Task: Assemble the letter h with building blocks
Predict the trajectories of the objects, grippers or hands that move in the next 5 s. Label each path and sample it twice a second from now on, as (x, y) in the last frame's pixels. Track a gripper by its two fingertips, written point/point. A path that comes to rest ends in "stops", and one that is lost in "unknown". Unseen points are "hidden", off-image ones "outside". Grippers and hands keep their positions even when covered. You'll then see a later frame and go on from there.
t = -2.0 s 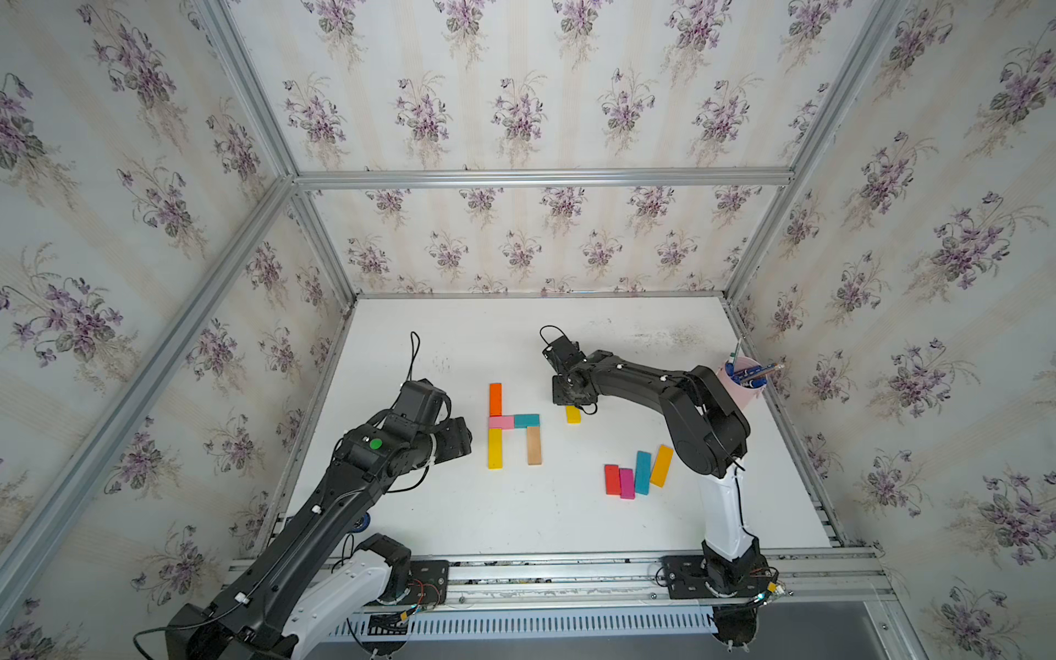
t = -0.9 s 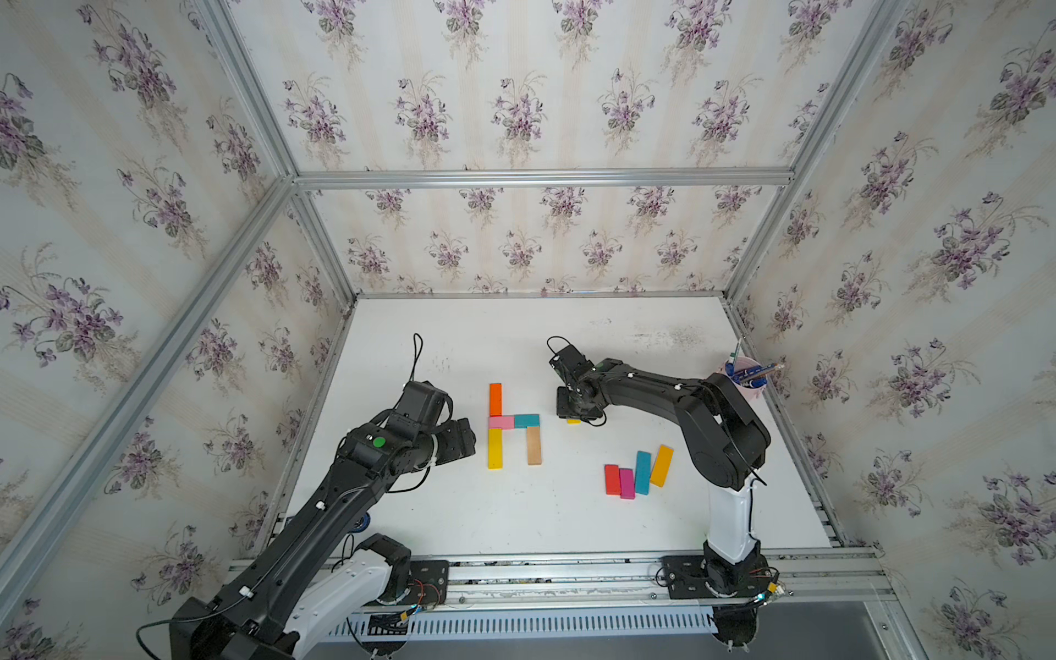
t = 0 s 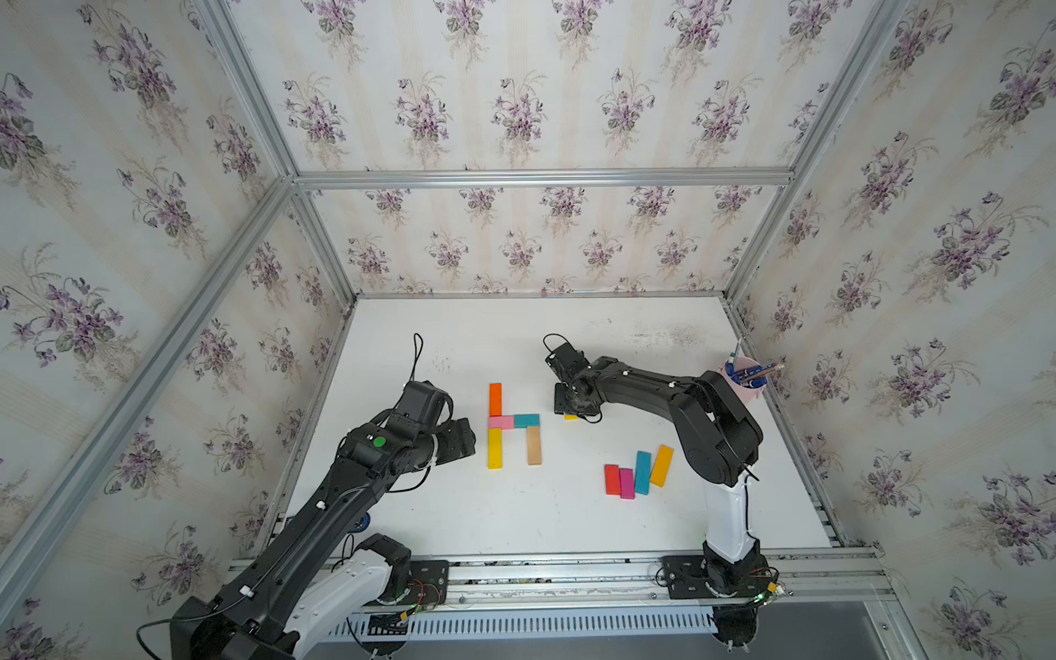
magenta block: (627, 483) (627, 483) (627, 483) (618, 482) (615, 483) (614, 483) (614, 483) (603, 464) (599, 459) (605, 457) (607, 455)
red block: (612, 479) (612, 479) (612, 479) (596, 485) (591, 486) (591, 485) (591, 485) (581, 484) stops
robot's right gripper: (560, 406)/(580, 408) (561, 388)/(586, 391) (606, 474)/(629, 475) (588, 473)/(609, 472) (583, 471)/(605, 471) (590, 462)/(616, 472) (601, 471)/(624, 478) (594, 456)/(602, 456) (583, 449)/(609, 453) (609, 470)/(635, 473) (593, 442)/(630, 448)

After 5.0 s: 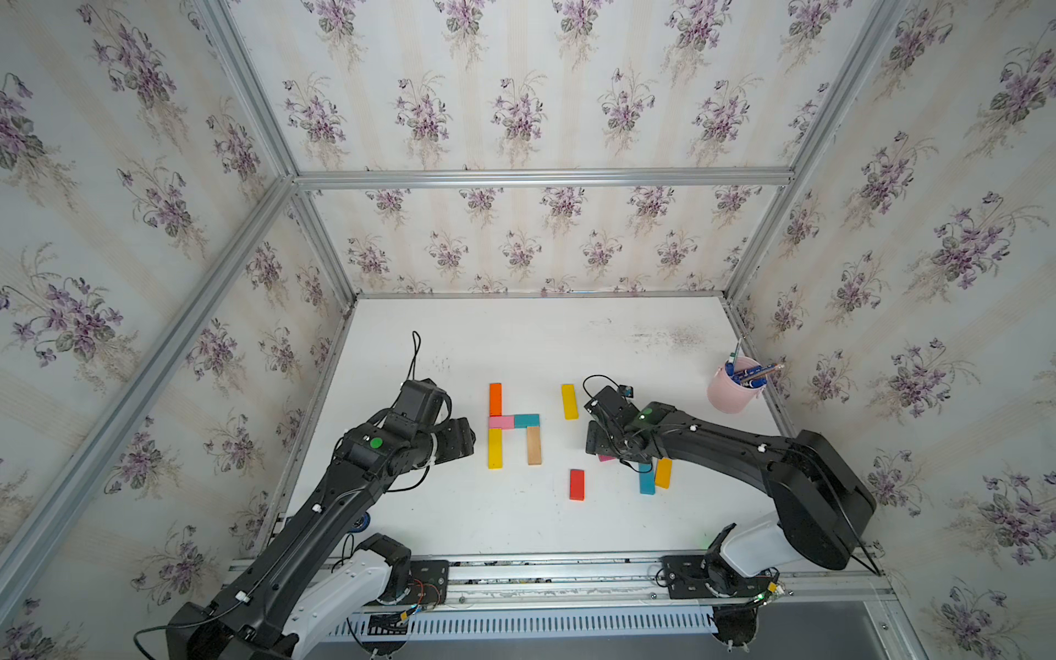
robot's right gripper: (593, 442)/(630, 448) (590, 451)/(621, 450) (576, 445)/(598, 444) (566, 430)/(587, 431) stops

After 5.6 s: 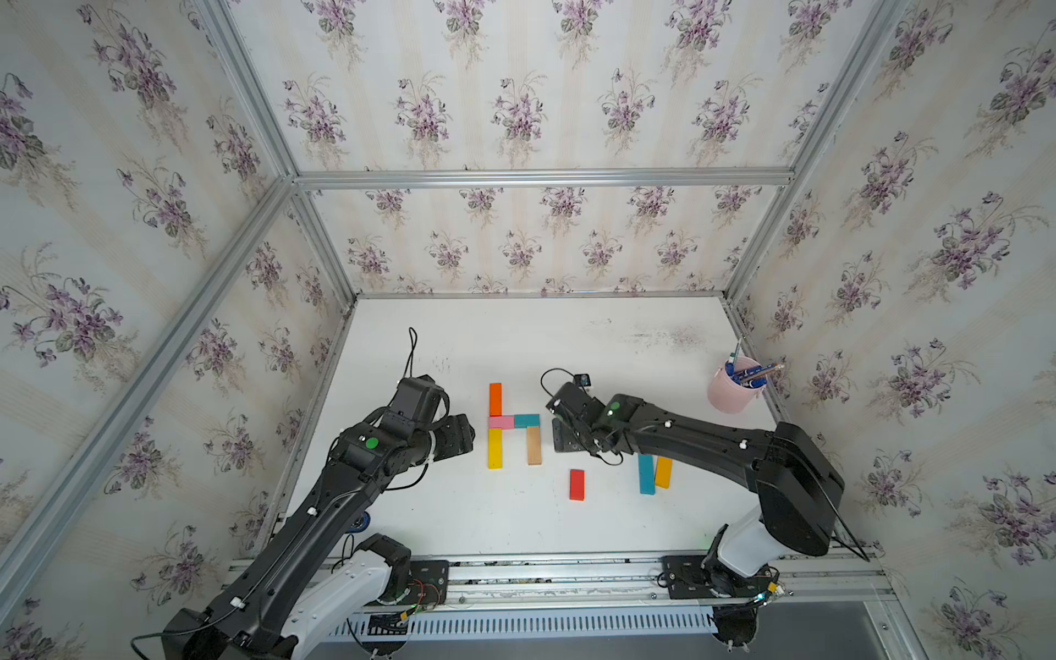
red block: (576, 483) hidden hidden hidden hidden (629, 406) (629, 406) (627, 406) (625, 410) (614, 416) (614, 417)
robot's right gripper: (560, 434)/(596, 431) (568, 496)/(592, 493) (592, 484)/(603, 484) (623, 434)/(633, 437) (606, 412)/(630, 421) (630, 418)/(654, 426) (610, 384)/(640, 400) (618, 398)/(646, 415) (610, 407)/(631, 416) (606, 414)/(628, 418) (604, 400)/(633, 408)

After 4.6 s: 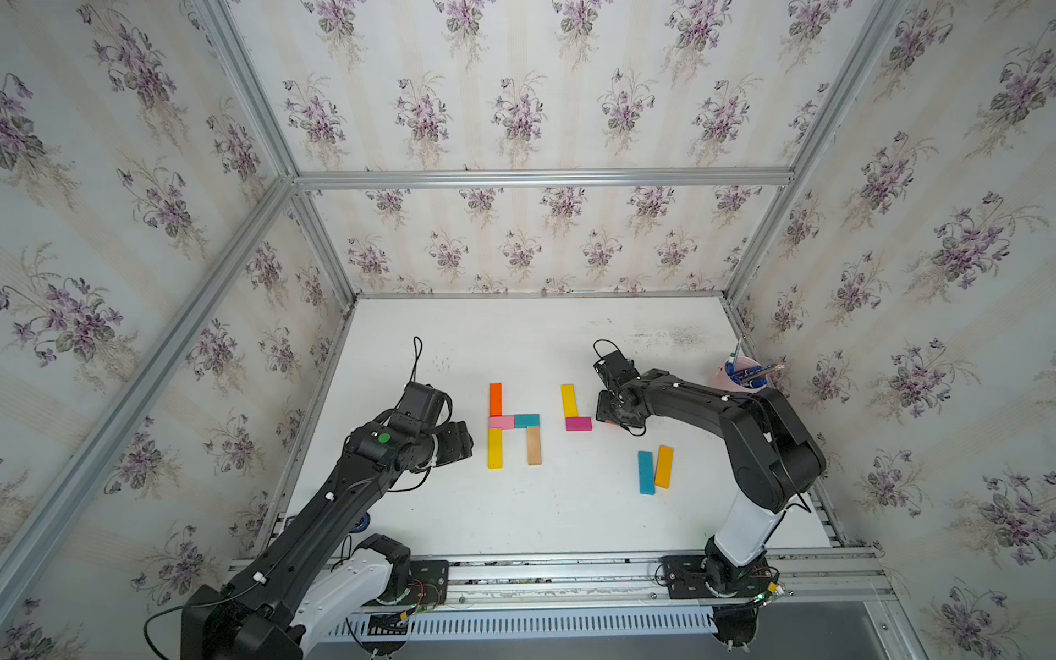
robot's right gripper: (603, 413)/(626, 417) (610, 398)/(638, 409) (615, 405)/(636, 417) (609, 407)/(627, 417) (603, 409)/(622, 417) (601, 405)/(619, 413) (600, 405)/(618, 412) (600, 410)/(620, 415) (597, 408)/(617, 412) (586, 429)/(607, 430) (582, 440)/(598, 441)

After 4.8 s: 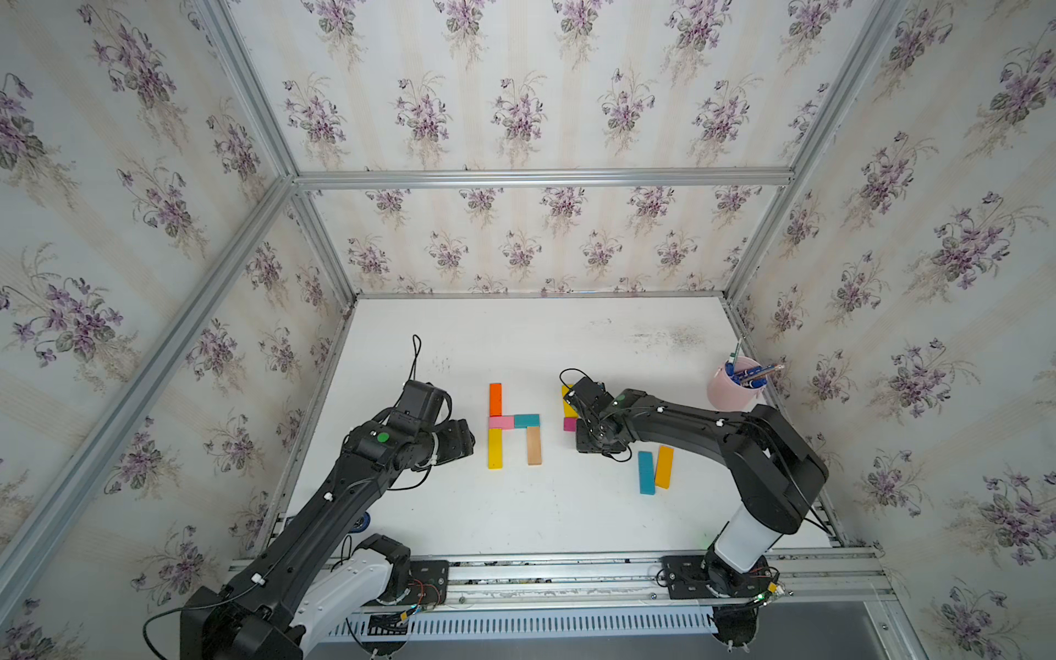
robot's right gripper: (583, 443)/(601, 443) (583, 436)/(599, 436) (584, 433)/(599, 433) (560, 397)/(590, 397) (561, 401)/(581, 401) (562, 403)/(575, 403) (561, 403)/(573, 403) (556, 401)/(579, 400) (577, 390)/(593, 391) (582, 404)/(597, 404) (584, 409)/(599, 408)

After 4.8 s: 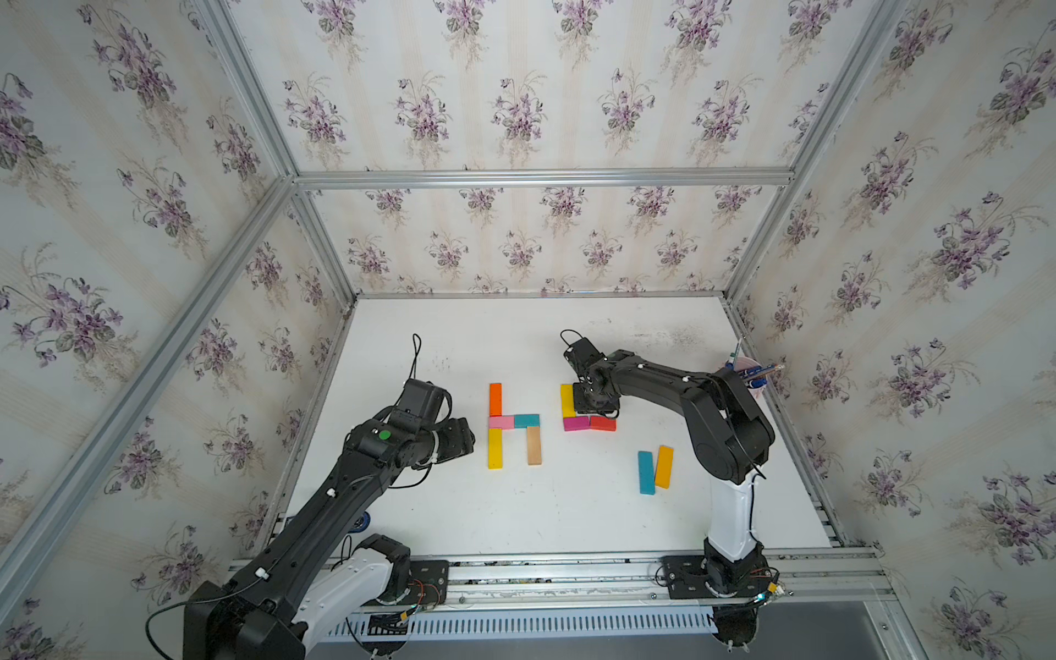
robot's right gripper: (583, 407)/(598, 407) (584, 409)/(598, 409) (584, 411)/(599, 410) (585, 412)/(599, 411) (585, 405)/(599, 404) (598, 410)/(612, 410) (595, 410)/(608, 410) (593, 411)/(605, 411) (594, 402)/(607, 401) (621, 418)/(633, 420) (617, 416)/(628, 418)

